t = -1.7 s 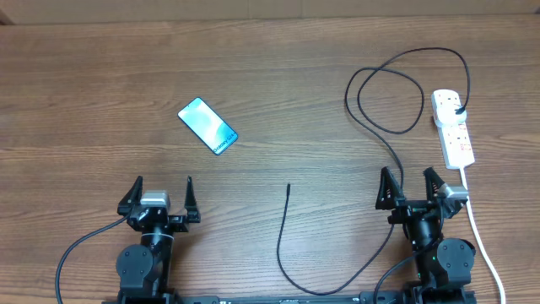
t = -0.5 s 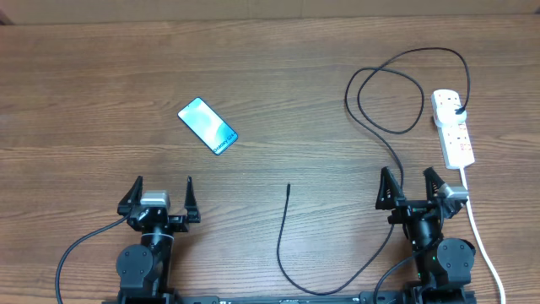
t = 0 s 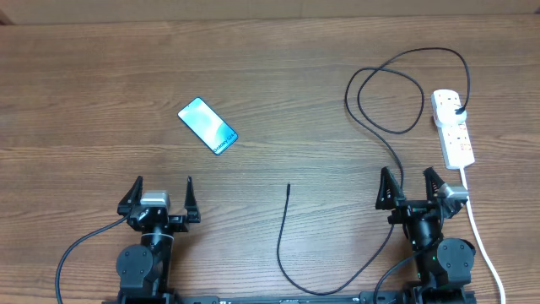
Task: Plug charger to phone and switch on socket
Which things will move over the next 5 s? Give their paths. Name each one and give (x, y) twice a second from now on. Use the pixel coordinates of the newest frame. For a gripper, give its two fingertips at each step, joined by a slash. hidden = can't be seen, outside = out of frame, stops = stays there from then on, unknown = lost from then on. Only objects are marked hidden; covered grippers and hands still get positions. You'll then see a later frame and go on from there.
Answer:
robot's left gripper: (143, 178)/(189, 179) (143, 178)/(189, 179) (143, 178)/(189, 179) (143, 178)/(189, 179) (143, 178)/(189, 179) (142, 180)/(189, 182) (140, 171)/(188, 173) (141, 143)/(188, 146) (150, 133)/(196, 136) (149, 138)/(193, 127) (154, 129)/(195, 111)

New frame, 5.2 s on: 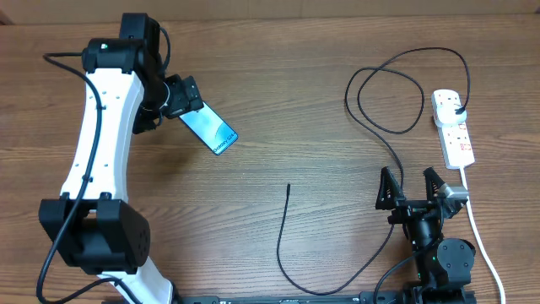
robot's left gripper: (156, 126)/(197, 109) (166, 130)/(201, 103) (176, 133)/(206, 103) (184, 142)/(211, 116) (192, 139)/(221, 115) (189, 139)/(216, 113) (190, 136)/(217, 111) (191, 138)/(217, 113) (191, 138)/(218, 113) (195, 137)/(222, 112) (195, 140)/(222, 116)

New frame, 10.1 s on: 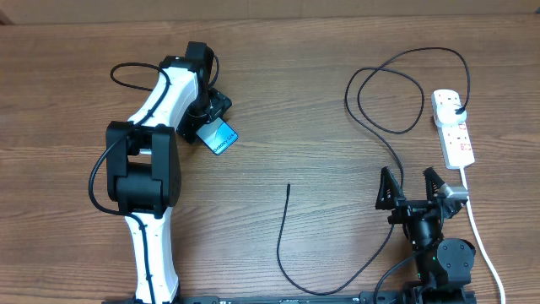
blue-screen smartphone: (208, 126) (208, 126) (207, 127) (207, 127) (207, 127) (207, 127) (207, 127) (222, 121) (253, 106) (261, 100) (261, 99)
robot's left gripper: (193, 140)/(219, 116) (193, 140)/(219, 116) (195, 139)/(216, 118) (196, 138)/(215, 118) (196, 137)/(215, 119) (196, 137)/(215, 119) (196, 137)/(215, 119) (195, 124)/(214, 104) (254, 120)/(264, 89) (260, 113)/(264, 78) (260, 113)/(264, 78)

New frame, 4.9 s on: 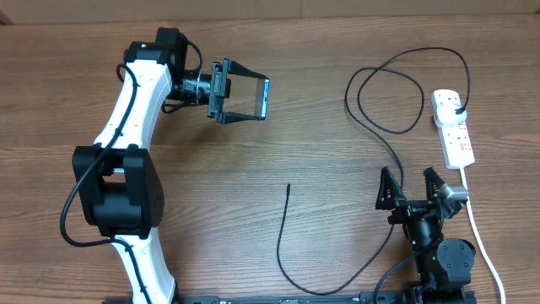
blue-screen smartphone: (261, 99) (261, 99) (261, 99) (261, 99) (261, 99) (260, 100) (255, 107) (235, 121) (231, 128) (230, 134) (229, 135)
robot's left gripper: (260, 113)/(264, 78) (260, 113)/(264, 78) (260, 113)/(264, 78) (260, 113)/(264, 78) (260, 113)/(264, 78) (260, 113)/(264, 78) (254, 120)/(261, 87) (234, 135)/(246, 107) (226, 146)/(244, 122) (221, 147)/(240, 124) (220, 147)/(240, 124)

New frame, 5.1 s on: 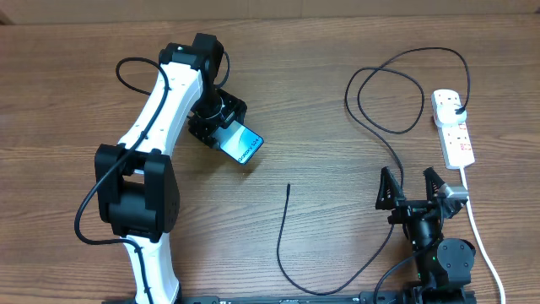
blue-screen smartphone: (229, 135) (229, 136) (229, 136) (229, 136) (229, 136) (229, 136) (229, 135) (232, 132) (238, 127) (248, 123) (264, 124)
robot's left gripper: (220, 147)/(240, 124) (220, 148)/(239, 126) (220, 148)/(239, 126) (220, 148)/(239, 126) (220, 148)/(240, 126) (220, 148)/(240, 126) (220, 148)/(239, 126) (223, 146)/(241, 123) (233, 138)/(249, 113) (246, 136)/(257, 110) (265, 136)/(276, 108)
robot's right gripper: (386, 170)/(426, 169) (386, 170)/(426, 169) (382, 170)/(422, 167) (388, 172)/(431, 168) (381, 161)/(424, 155) (351, 133)/(386, 128) (324, 113)/(340, 110) (321, 106)/(334, 119) (308, 114)/(322, 129) (277, 123)/(295, 138) (273, 125)/(292, 139)

